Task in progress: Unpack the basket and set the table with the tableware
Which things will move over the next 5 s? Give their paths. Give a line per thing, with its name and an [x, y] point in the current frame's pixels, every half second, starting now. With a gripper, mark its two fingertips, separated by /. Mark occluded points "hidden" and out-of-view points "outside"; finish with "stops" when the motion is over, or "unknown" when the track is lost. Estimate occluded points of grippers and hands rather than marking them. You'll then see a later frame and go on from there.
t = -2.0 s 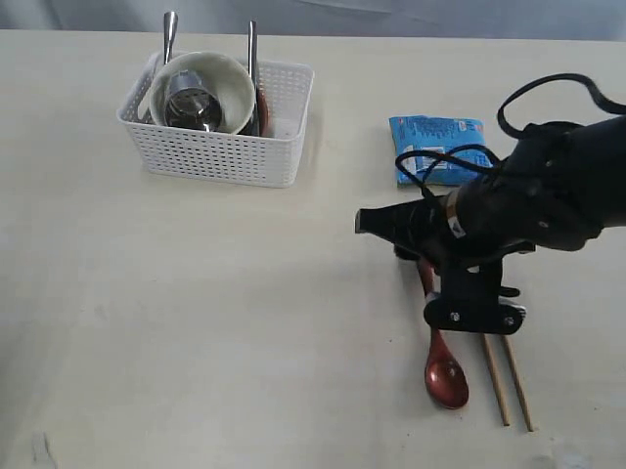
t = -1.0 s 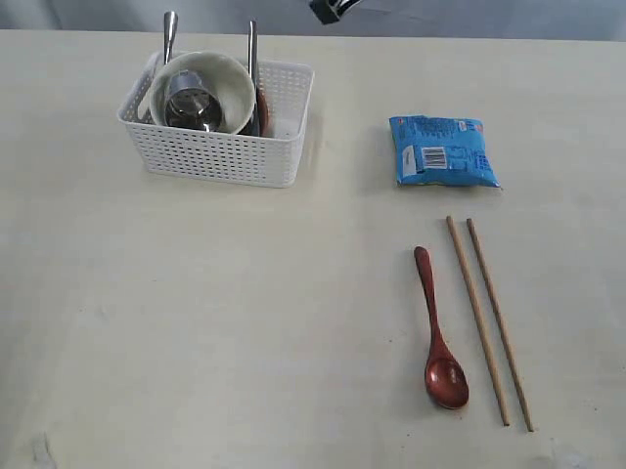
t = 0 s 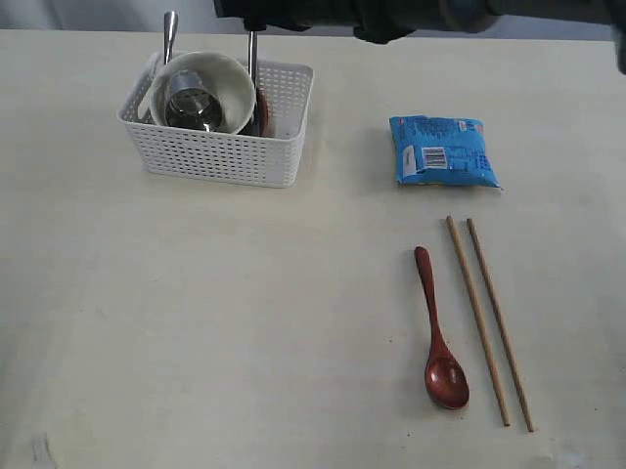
steel table knife: [254, 88] [254, 88] [257, 87] [269, 85] [257, 64] [243, 37] [233, 19] [242, 48] [231, 67] [204, 76] [177, 59]
robot's right gripper: [233, 4]/outside [235, 23]/[278, 23] [234, 33]/[275, 34] [251, 34]/[259, 35] outside outside outside outside outside outside outside

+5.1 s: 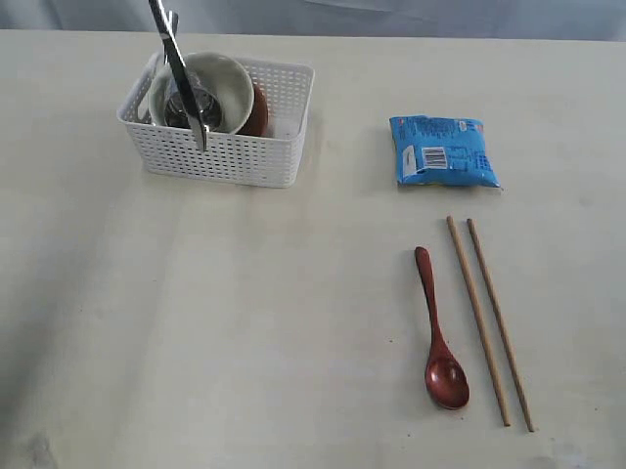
steel table knife: [172, 55] [164, 58] [161, 60] [150, 61] [156, 82] [165, 107] [175, 132] [187, 226] [204, 273] [232, 281] [230, 278]
robot's left gripper: outside [37, 29]/[78, 31] outside outside outside [70, 19]/[78, 19] [121, 88]/[131, 89] [176, 223]/[185, 222] [179, 246]/[188, 244] [186, 236]/[207, 232] [179, 238]/[204, 232]

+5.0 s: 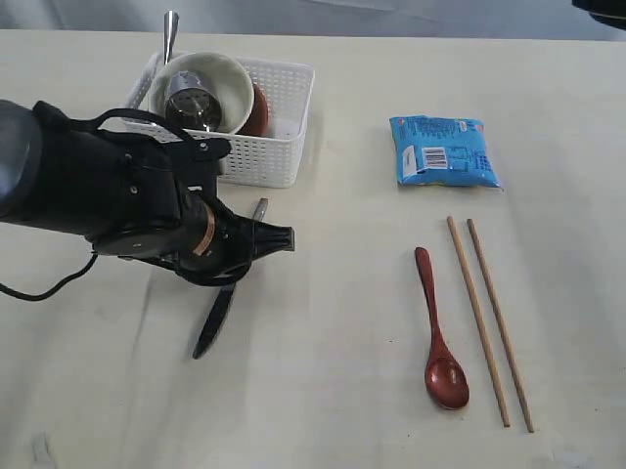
steel table knife: [230, 278] [230, 278] [230, 278] [230, 278] [235, 279] [244, 280] stops
robot's left gripper: [179, 238]/[204, 232] [164, 235]/[192, 233] [160, 257]/[161, 258] [161, 284]/[161, 284] [178, 299]/[178, 299] [178, 306]/[178, 306] [35, 5]/[35, 5] outside outside outside outside

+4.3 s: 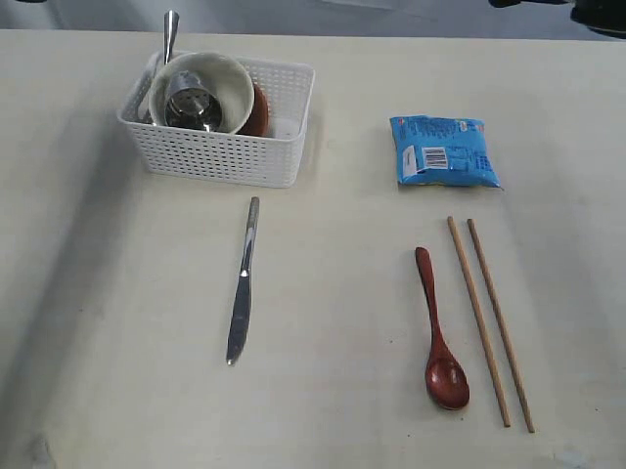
steel fork: [164, 78] [164, 78] [164, 78] [164, 78] [164, 78] [163, 78] [159, 64] [152, 40] [138, 13] [111, 7] [144, 21]
robot's left gripper: outside outside outside [68, 17]/[123, 16] [79, 26]/[120, 26] [94, 29]/[107, 29] [86, 3]/[100, 3] outside outside outside outside

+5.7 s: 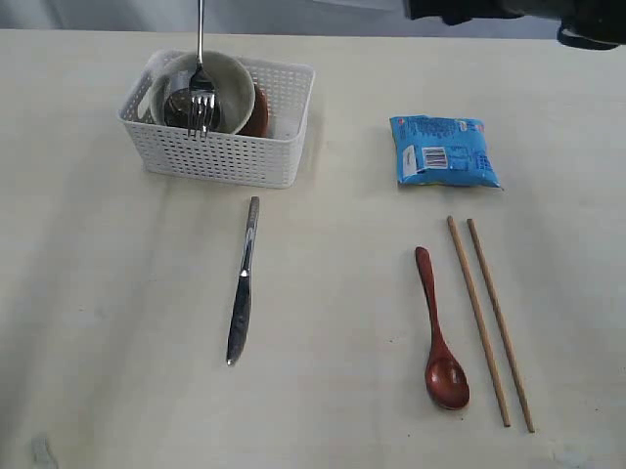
steel fork: [201, 49] [215, 29] [215, 29] [215, 31] [215, 34] [219, 34] [224, 42] [241, 88] [258, 135] [263, 205] [264, 252]
robot's right gripper: outside [270, 38]/[316, 20] [206, 22]/[245, 5] [195, 12]/outside [195, 14]/[217, 3] [207, 8]/[210, 7] [207, 8]/[208, 8] [234, 12]/[235, 13] [254, 43]/[256, 44] [247, 211]/[248, 212] [256, 241]/[258, 242]

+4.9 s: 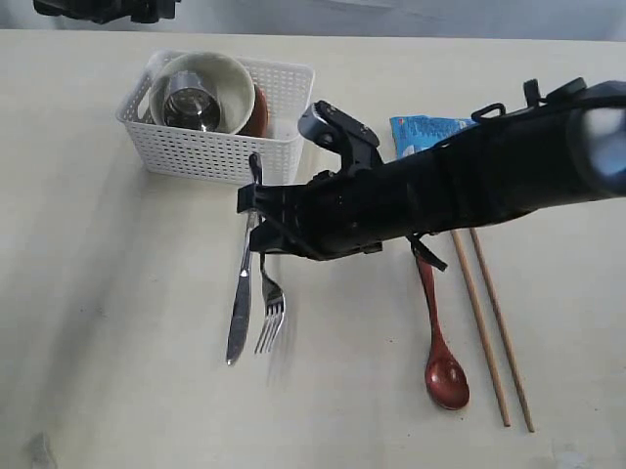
steel fork: [263, 254] [266, 242] [267, 255] [274, 274] [283, 278] [280, 278] stops
robot's left gripper: outside outside outside outside outside outside outside outside [12, 1]/[79, 11] outside/[60, 6] outside
robot's right gripper: [256, 241]/[258, 241] [253, 216]/[255, 216] [258, 249]/[259, 250] [266, 264]/[268, 265] [281, 270]/[283, 271] [282, 268]/[284, 269] [260, 255]/[293, 274] [342, 133]/[380, 142] [328, 30]/[363, 25] [225, 121]/[248, 91] [201, 103]/[224, 72]

